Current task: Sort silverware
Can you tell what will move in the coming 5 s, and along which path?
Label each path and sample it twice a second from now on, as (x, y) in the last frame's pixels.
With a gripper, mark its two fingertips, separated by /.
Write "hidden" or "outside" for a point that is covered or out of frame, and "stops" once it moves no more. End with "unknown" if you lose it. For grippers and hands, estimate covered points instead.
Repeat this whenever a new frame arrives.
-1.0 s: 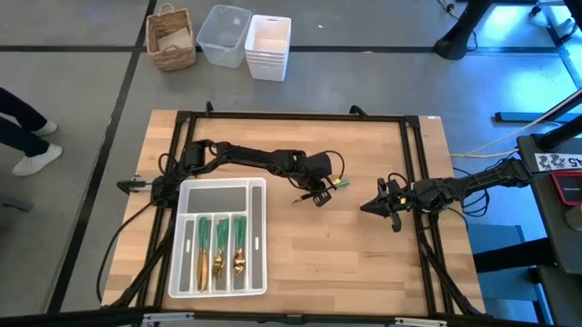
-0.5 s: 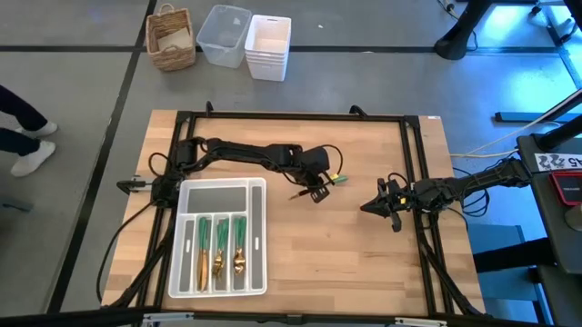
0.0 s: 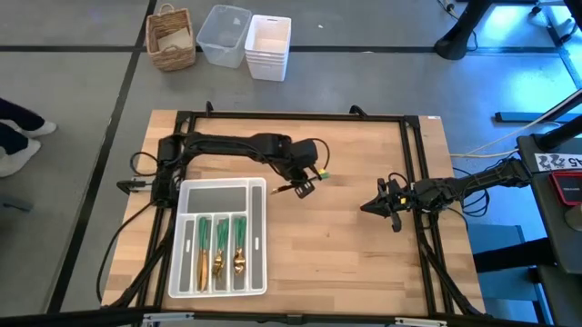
green-handled gold knife: (301, 183) (282, 184) (278, 186) (262, 185) (232, 205) (210, 233) (203, 248) (203, 253) stops
robot's left gripper: (305, 181)/(306, 182) (286, 183)/(287, 185) (283, 183)/(284, 184) (267, 176)/(269, 178) (235, 191)/(237, 193) (210, 227)/(211, 228) (203, 242)/(205, 243) (198, 245)/(200, 246) (208, 248)/(209, 249) (219, 232)/(220, 233) (215, 167)/(216, 169)

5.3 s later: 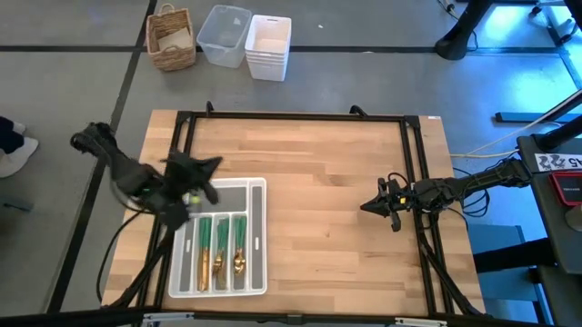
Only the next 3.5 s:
robot's left gripper: (220, 155)/(220, 155) (283, 195)/(283, 195) (240, 184)/(240, 184) (229, 182)/(229, 182) (232, 189)/(232, 189) stops

